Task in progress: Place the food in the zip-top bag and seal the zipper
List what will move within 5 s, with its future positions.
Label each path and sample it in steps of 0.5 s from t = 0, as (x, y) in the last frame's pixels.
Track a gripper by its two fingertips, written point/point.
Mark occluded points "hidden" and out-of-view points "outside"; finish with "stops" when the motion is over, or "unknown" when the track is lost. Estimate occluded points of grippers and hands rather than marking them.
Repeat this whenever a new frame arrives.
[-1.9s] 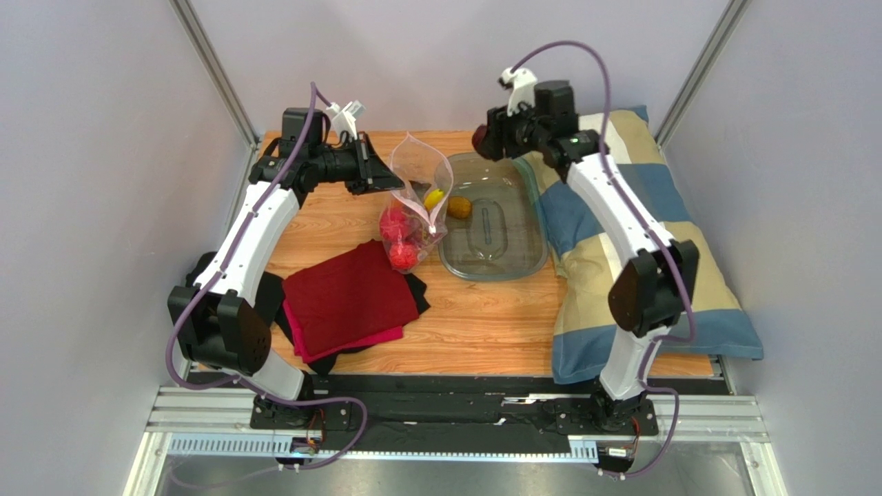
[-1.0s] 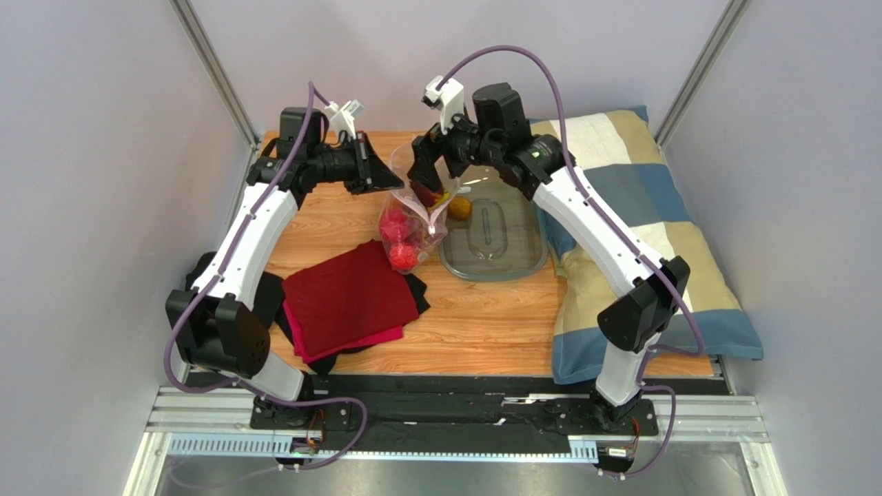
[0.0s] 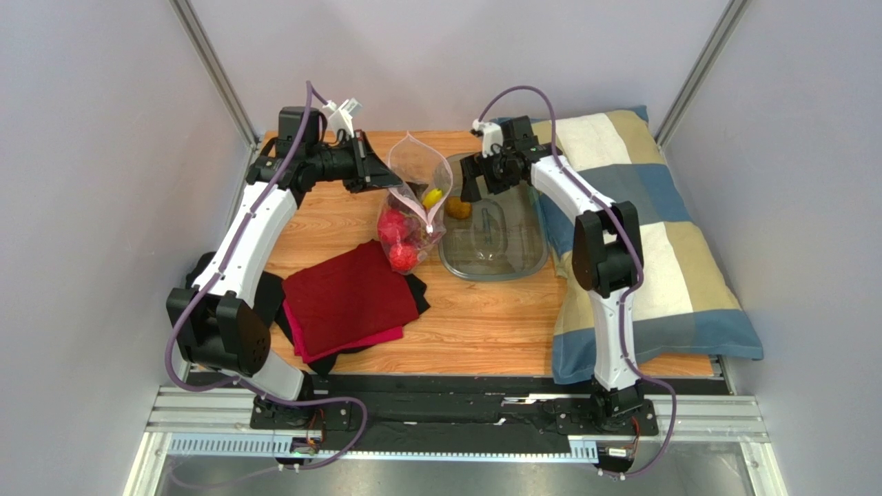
clear zip-top bag: (415, 204) (415, 204) (415, 204) (415, 204) (415, 204) (415, 204) (415, 203) (415, 204) (410, 209) (411, 216) (412, 252)
dark red fruit: (415, 201) (415, 201) (415, 201) (415, 201) (415, 201) (415, 205) (415, 205) (415, 206) (415, 219) (419, 228) (427, 262)
brown oval fruit: (459, 208) (462, 207) hidden (491, 158) (441, 158) (408, 195) (406, 201) (404, 202) (399, 209) (398, 215) (398, 264)
yellow pear: (433, 198) (433, 198) (433, 198) (433, 198) (433, 198) (433, 198) (434, 197) (433, 197) (424, 205) (420, 207) (411, 242)
bright red fruit: (394, 226) (394, 226) (394, 226) (394, 226) (394, 226) (393, 227) (395, 227) (397, 228) (397, 238) (401, 245) (414, 292)
bright red fruit: (402, 256) (402, 256) (402, 256) (402, 256) (402, 256) (402, 256) (403, 257) (404, 258) (411, 264) (416, 269) (443, 303)
small orange pumpkin: hidden hidden hidden hidden hidden hidden hidden hidden hidden (393, 230) (391, 290)
robot's left gripper: (401, 181)/(401, 181) (402, 182)/(402, 182) (402, 182)/(402, 182) (402, 182)/(402, 182) (402, 182)/(402, 182) (402, 181)/(402, 181) (404, 172)/(404, 172) (405, 169)/(405, 169) (401, 169)/(401, 169) (390, 178)/(400, 164) (350, 165)/(371, 212)
robot's right gripper: (463, 199)/(488, 188) (450, 216)/(473, 201) (456, 215)/(470, 205) (493, 156)/(511, 147) (426, 156)/(441, 138) (405, 178)/(430, 149) (449, 211)/(477, 179) (423, 244)/(448, 210) (408, 201)/(431, 179) (418, 193)/(418, 193) (425, 206)/(425, 206)

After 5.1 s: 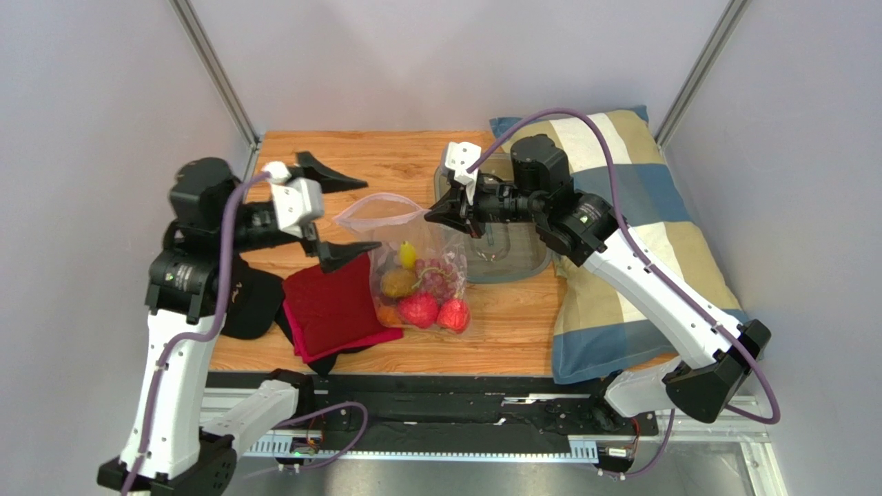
clear zip-top bag: (412, 266) (423, 278) (432, 284) (449, 290) (449, 301) stops
dark red fruit: (430, 274) (435, 284) (443, 283) (460, 287) (464, 302) stops
brown oval fruit: (398, 282) (408, 297) (418, 296) (435, 303) (438, 322) stops
yellow pear: (408, 256) (415, 267) (423, 267) (438, 274) (444, 292) stops
bright red fruit: (419, 310) (427, 320) (435, 320) (453, 321) (456, 333) stops
bright red fruit: (453, 316) (459, 321) (466, 321) (481, 321) (482, 333) stops
small orange pumpkin: (390, 314) (394, 321) (400, 319) (419, 318) stops
robot's left gripper: (370, 185)/(383, 239) (416, 209)/(422, 250) (439, 247)/(439, 247) (448, 252)/(448, 252) (437, 273)/(437, 273) (435, 277)/(435, 277) (434, 277)/(434, 277) (464, 242)/(464, 272) (481, 252)/(481, 276) (483, 254)/(483, 275) (483, 266)/(483, 266)
robot's right gripper: (426, 215)/(426, 215) (437, 240)/(437, 240) (450, 242)/(450, 242) (471, 246)/(487, 201) (486, 297)/(493, 262) (474, 284)/(478, 257) (473, 270)/(473, 270) stops

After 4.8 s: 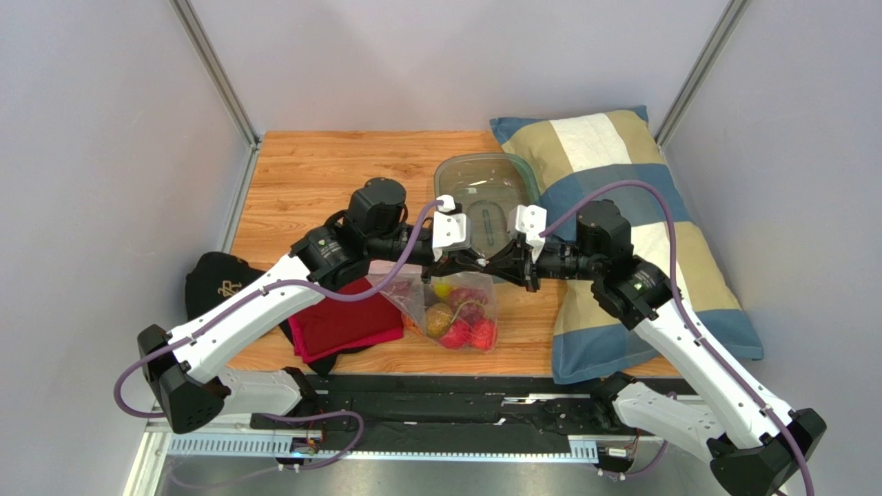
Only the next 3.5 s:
clear zip-top bag: (445, 303) (444, 302) (450, 297) (452, 291) (454, 288) (458, 277) stops
dark red fruit: (464, 299) (464, 299) (465, 296) (468, 289) (471, 287) (477, 286) stops
brown oval fruit: (438, 320) (438, 320) (441, 318) (446, 313) (447, 310) (453, 301) stops
yellow pear: (442, 289) (442, 288) (442, 285) (445, 278) (447, 276) (452, 270) stops
bright red fruit: (456, 333) (456, 333) (459, 330) (464, 325) (465, 323) (469, 318) stops
bright red fruit: (482, 333) (482, 333) (484, 327) (488, 321) (490, 320) stops
robot's left gripper: (484, 266)/(484, 267) (473, 262)/(473, 262) (434, 263)/(434, 263) (380, 260)/(380, 260) (374, 259)/(374, 259) (388, 242)/(388, 243) (374, 204)/(396, 238) (315, 157)/(348, 165)
robot's right gripper: (478, 269)/(478, 269) (482, 267)/(482, 267) (493, 259)/(493, 259) (508, 252)/(508, 252) (518, 253)/(518, 253) (525, 238)/(525, 238) (516, 242)/(548, 210) (557, 207)/(600, 196)

